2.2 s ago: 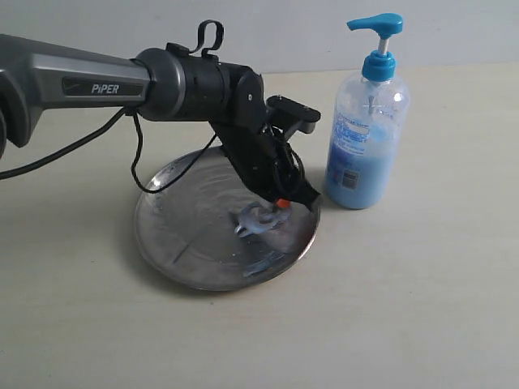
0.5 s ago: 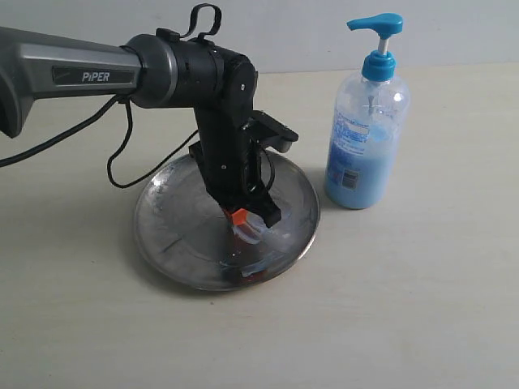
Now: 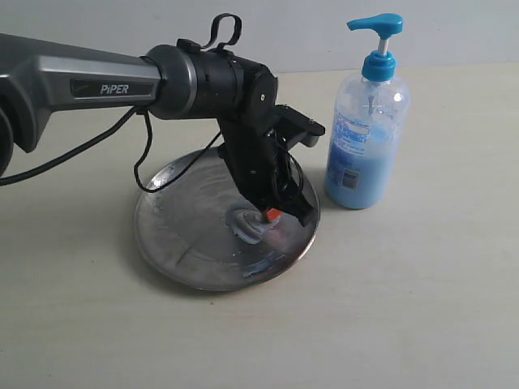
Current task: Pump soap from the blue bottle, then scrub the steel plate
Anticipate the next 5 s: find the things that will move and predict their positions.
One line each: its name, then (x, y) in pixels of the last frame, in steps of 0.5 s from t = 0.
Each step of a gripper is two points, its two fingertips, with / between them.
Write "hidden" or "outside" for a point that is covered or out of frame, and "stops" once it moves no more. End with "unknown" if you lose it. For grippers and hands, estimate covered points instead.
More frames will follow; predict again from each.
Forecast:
robot's left gripper: (278, 220)/(279, 221) (249, 214)/(250, 214) (290, 220)/(291, 220) (261, 228)/(262, 228) (233, 206)/(234, 207) (254, 218)/(255, 218) (266, 214)/(266, 215) (268, 136)/(269, 137) (252, 100)/(253, 101) (209, 104)/(210, 104) (171, 94)/(173, 95)

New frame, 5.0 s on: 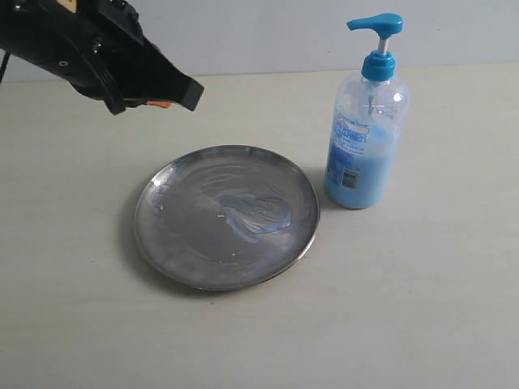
robot's left gripper: (171, 94)/(173, 95) (131, 34)/(132, 35) (117, 6)/(119, 7) (117, 6)/(119, 7) outside outside outside outside outside outside outside
robot's right gripper: outside outside (513, 201)/(513, 201) stops

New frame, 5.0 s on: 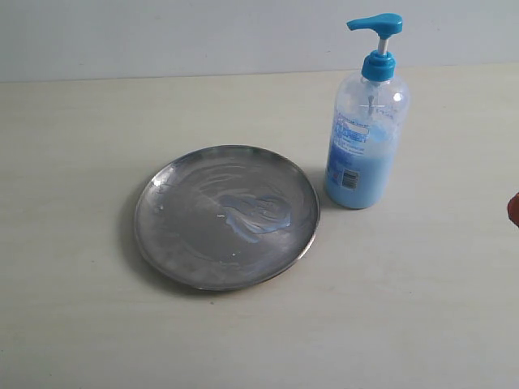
robot's right gripper: (512, 201)/(513, 201) (512, 201)/(513, 201) (512, 201)/(513, 201) (512, 201)/(513, 201) (512, 201)/(513, 201) (512, 201)/(513, 201) (512, 201)/(513, 201) (512, 201)/(513, 201) (512, 201)/(513, 201) outside outside

